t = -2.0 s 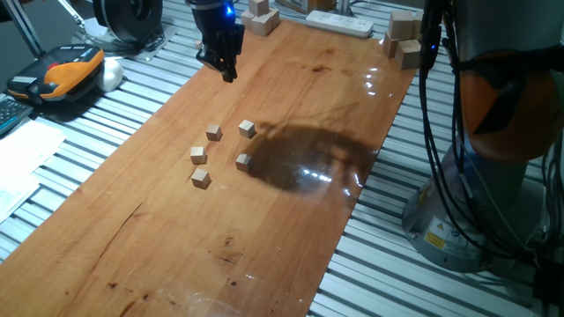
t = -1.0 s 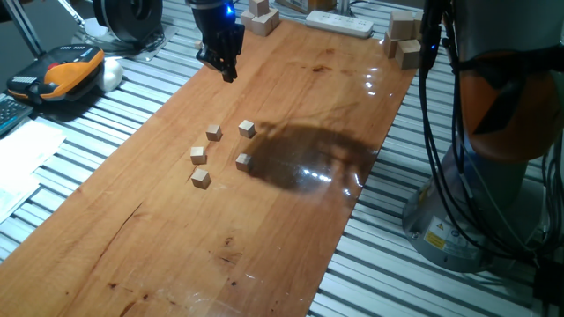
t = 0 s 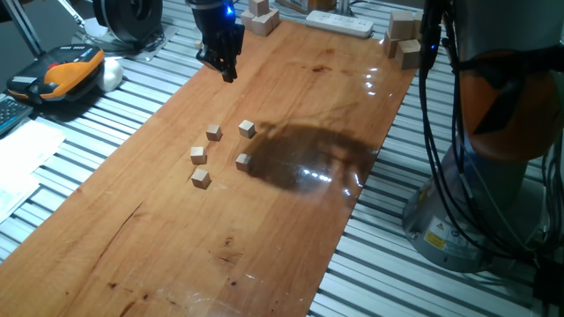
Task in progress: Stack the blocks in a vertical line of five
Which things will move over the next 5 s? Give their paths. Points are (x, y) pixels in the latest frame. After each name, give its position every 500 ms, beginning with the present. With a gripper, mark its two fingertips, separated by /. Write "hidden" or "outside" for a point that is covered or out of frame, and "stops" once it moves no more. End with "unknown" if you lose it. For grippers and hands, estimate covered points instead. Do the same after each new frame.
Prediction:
gripper: (231, 78)/(231, 78) (230, 78)/(230, 78) (230, 79)/(230, 79) (229, 80)/(229, 80) (229, 81)/(229, 81) (228, 81)/(228, 81) (229, 80)/(229, 80) (228, 82)/(228, 82) (225, 87)/(225, 87) (223, 93)/(223, 93) (224, 98)/(224, 98)

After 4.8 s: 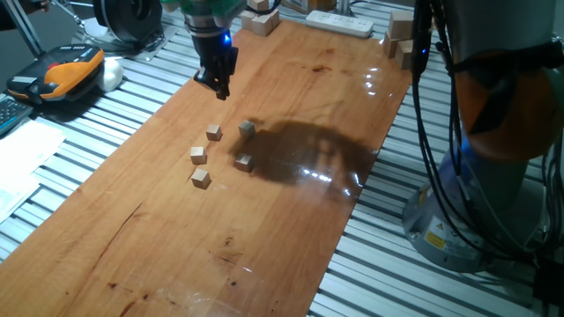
gripper: (224, 96)/(224, 96) (225, 100)/(225, 100) (224, 103)/(224, 103) (224, 111)/(224, 111) (227, 120)/(227, 120) (230, 128)/(230, 128) (233, 132)/(233, 132) (236, 138)/(236, 138) (237, 142)/(237, 142) (238, 144)/(238, 144) (239, 148)/(239, 148)

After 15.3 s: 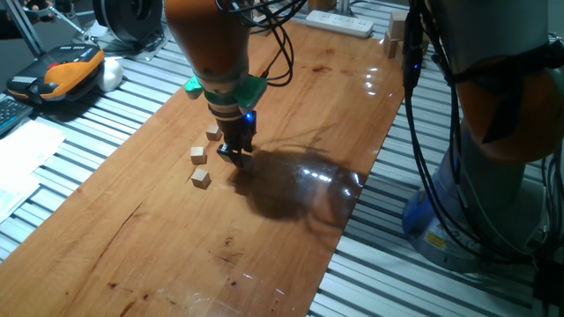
small wooden cube: (244, 163) (244, 163) (244, 163) (244, 163) (244, 163) (244, 163) (244, 163) (244, 158) (244, 142) (243, 126) (243, 119)
gripper: (240, 162)/(246, 153) (240, 165)/(246, 156) (241, 165)/(246, 157) (241, 165)/(246, 157) (241, 166)/(246, 157) (241, 166)/(246, 157) (243, 163)/(245, 160) (243, 160)/(245, 157) (242, 141)/(244, 138) (242, 126)/(244, 123) (242, 118)/(244, 115)

